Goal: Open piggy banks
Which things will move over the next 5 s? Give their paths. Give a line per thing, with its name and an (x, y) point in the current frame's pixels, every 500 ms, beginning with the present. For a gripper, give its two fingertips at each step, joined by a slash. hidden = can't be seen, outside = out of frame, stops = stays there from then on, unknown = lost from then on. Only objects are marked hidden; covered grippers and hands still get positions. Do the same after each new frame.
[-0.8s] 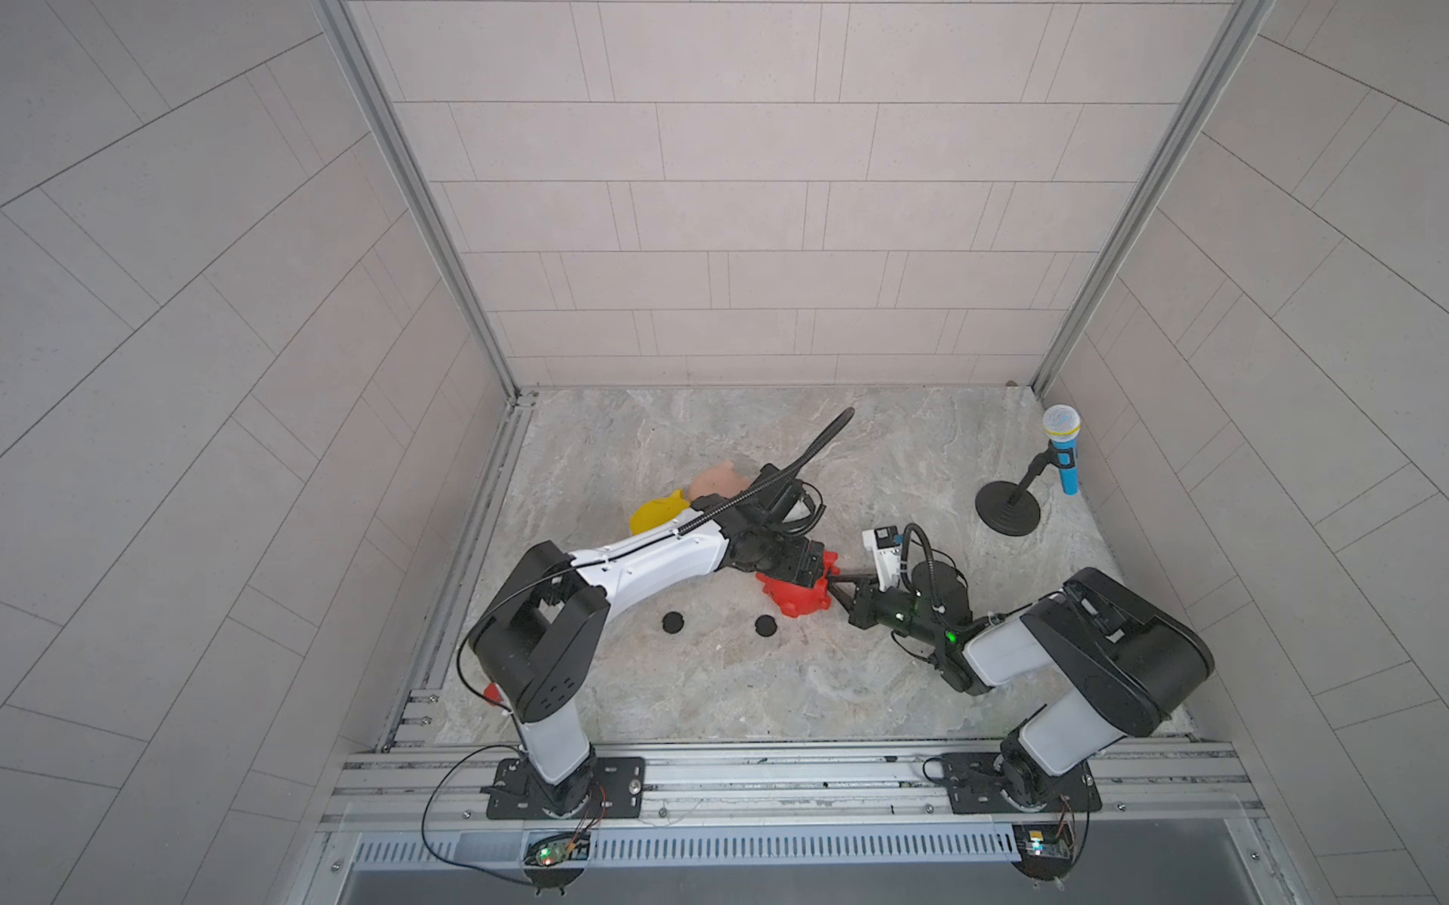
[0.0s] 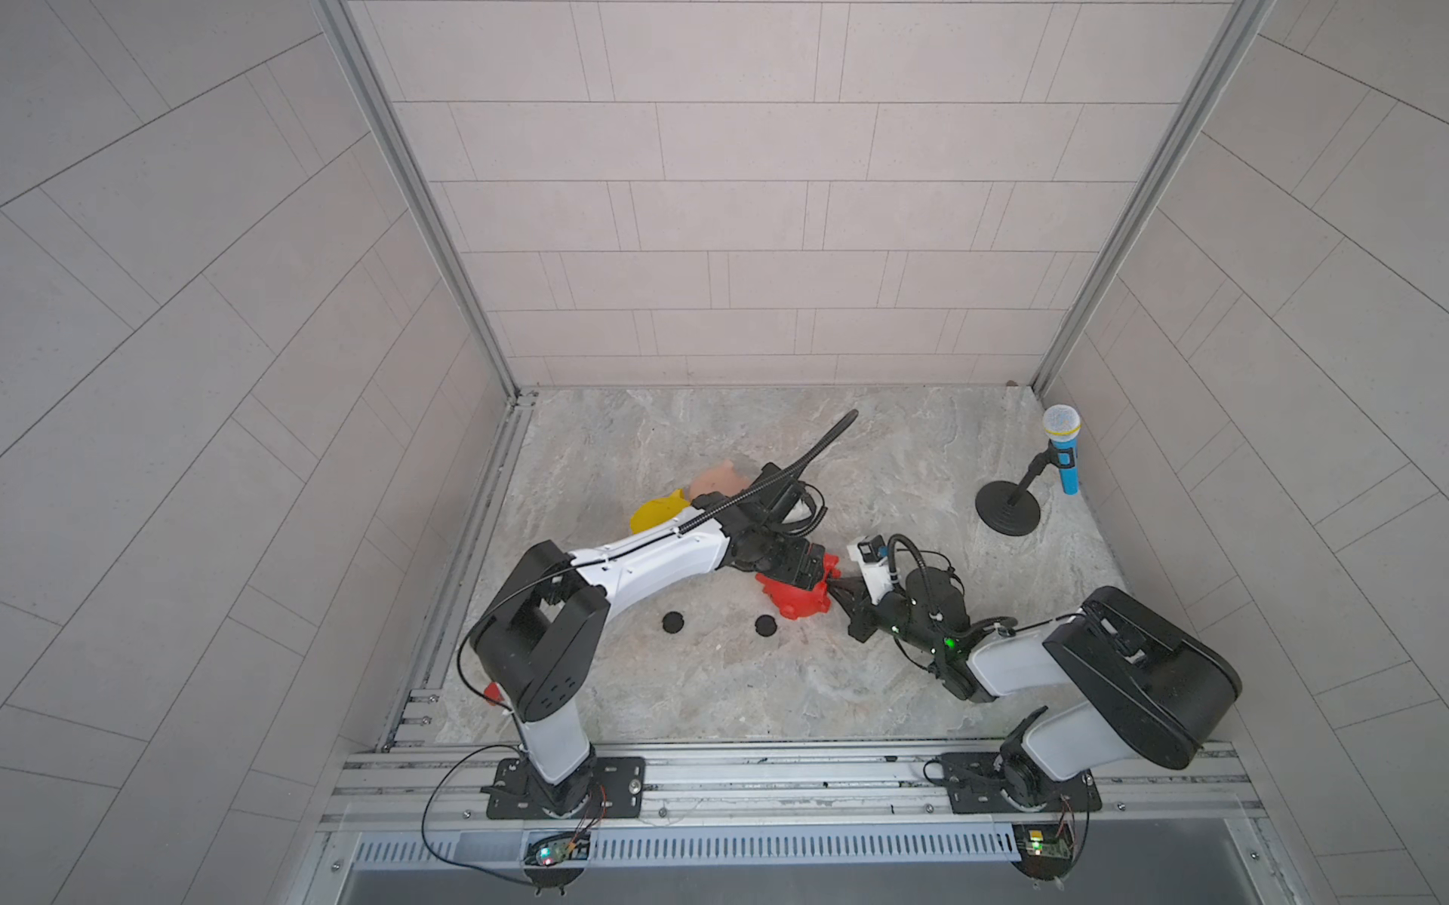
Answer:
red piggy bank: (797, 586) (797, 586) (798, 586) (794, 586) (790, 586) (790, 593) (791, 593) (794, 592) (792, 591) (792, 586) (792, 547)
left gripper: (811, 588)/(822, 559) (811, 588)/(822, 559) (812, 589)/(824, 562) (807, 590)/(821, 562) (804, 587)/(817, 560) (804, 593)/(817, 566) (805, 592)/(818, 565) (808, 586)/(819, 555) (795, 561)/(804, 527) (756, 557)/(765, 520) (736, 538)/(740, 501)
right gripper: (826, 588)/(833, 579) (832, 585)/(838, 576) (833, 589)/(838, 579) (823, 590)/(829, 579) (818, 591)/(825, 581) (821, 598)/(828, 587) (830, 592)/(838, 583) (837, 594)/(856, 581) (813, 624)/(856, 593) (781, 597)/(822, 563) (771, 560)/(814, 529)

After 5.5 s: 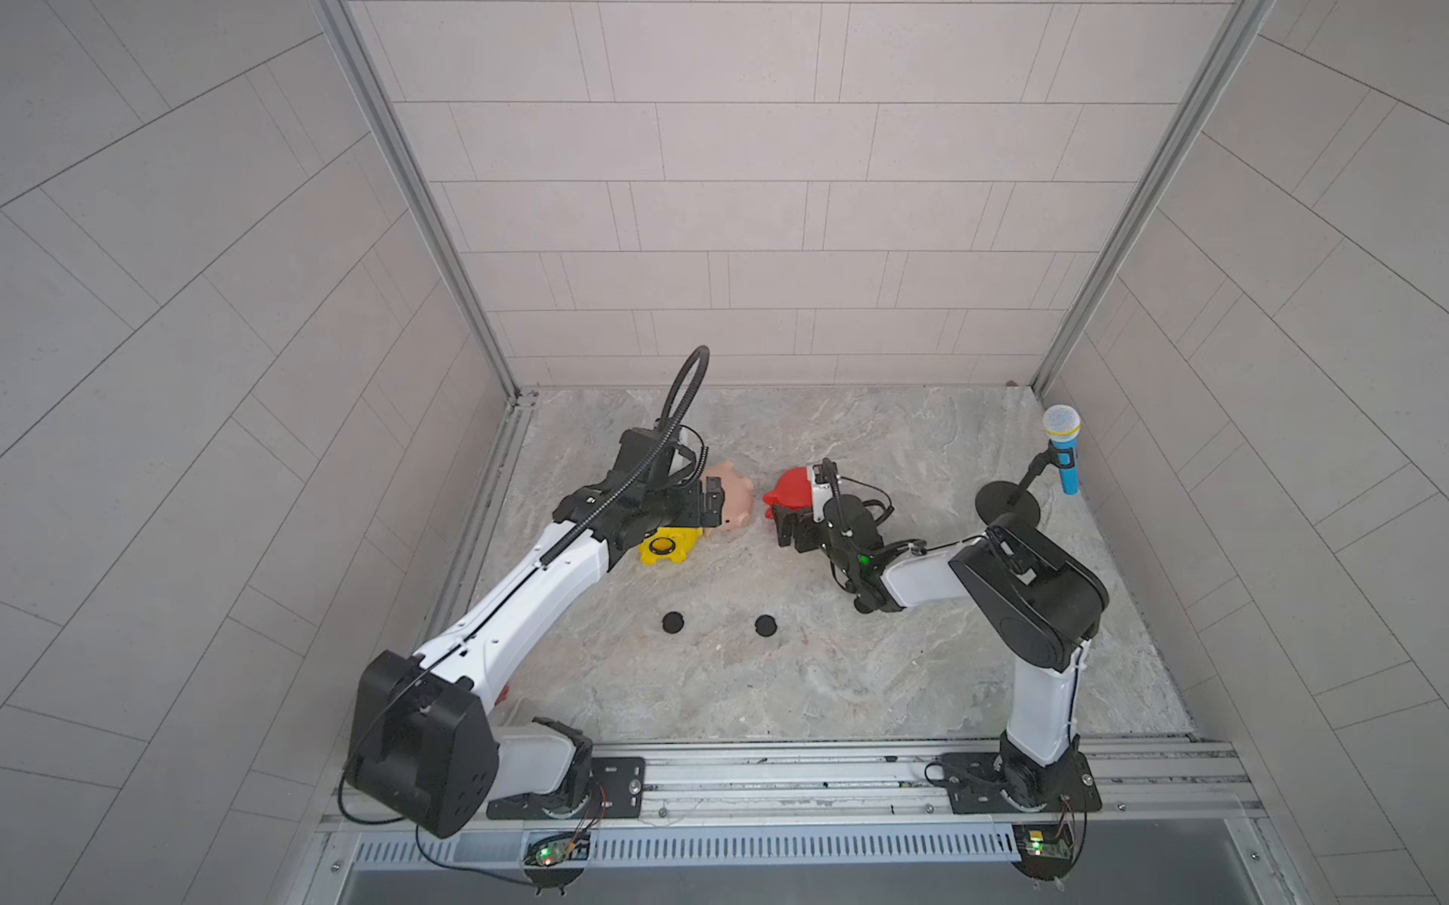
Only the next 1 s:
left gripper: (718, 525)/(718, 489) (652, 527)/(650, 482) (539, 566)/(534, 534)
right gripper: (774, 514)/(815, 486) (831, 500)/(865, 491) (908, 532)/(940, 527)

